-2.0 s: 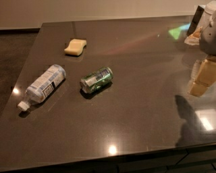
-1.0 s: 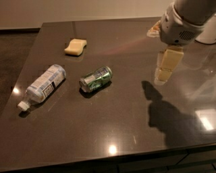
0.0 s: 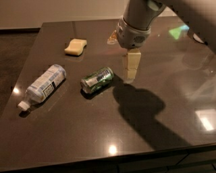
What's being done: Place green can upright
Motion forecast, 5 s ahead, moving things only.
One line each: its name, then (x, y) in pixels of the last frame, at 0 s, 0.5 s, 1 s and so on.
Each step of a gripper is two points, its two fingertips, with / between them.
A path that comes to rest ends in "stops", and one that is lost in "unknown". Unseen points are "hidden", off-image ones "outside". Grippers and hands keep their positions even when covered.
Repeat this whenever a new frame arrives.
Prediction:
green can: (97, 80) (96, 80) (96, 79) (96, 79) (96, 80) (97, 79) (100, 74) (104, 66) (106, 57) (109, 52) (110, 50)
robot gripper: (128, 82)/(108, 43) (124, 86)/(98, 50) (119, 91)/(88, 57) (115, 92)/(84, 63) (111, 92)/(84, 67) (106, 85)/(91, 69) (108, 79)/(96, 66) (113, 71)/(99, 59) (116, 62)/(100, 51) (118, 56)/(101, 46) (120, 53)/(101, 45)

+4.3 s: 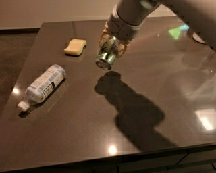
green can: (109, 53) (110, 50) (110, 50) (110, 51) (110, 52) (110, 52) (111, 54) (111, 56) (111, 57) (111, 59) (110, 62)
robot gripper: (118, 57)/(101, 47) (119, 54)/(101, 45) (119, 53)/(101, 46) (119, 53)/(101, 48) (118, 53)/(101, 50) (116, 53)/(100, 52) (114, 53)/(101, 54) (113, 53)/(102, 56) (112, 54)/(102, 57) (112, 55)/(102, 60) (111, 56)/(102, 64)

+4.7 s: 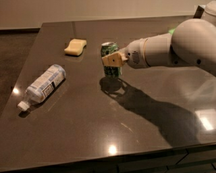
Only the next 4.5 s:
green can: (111, 60) (110, 62) (108, 65) (106, 68) (105, 70) (105, 71) (105, 73) (104, 75) (102, 76) (102, 77)
robot gripper: (111, 55)/(103, 62) (110, 57)/(101, 65) (109, 59)/(100, 68) (108, 60)/(99, 71) (107, 62)/(99, 73) (107, 64)/(99, 75) (106, 65)/(99, 78) (106, 67)/(98, 80) (106, 65)/(96, 86) (107, 63)/(95, 91)

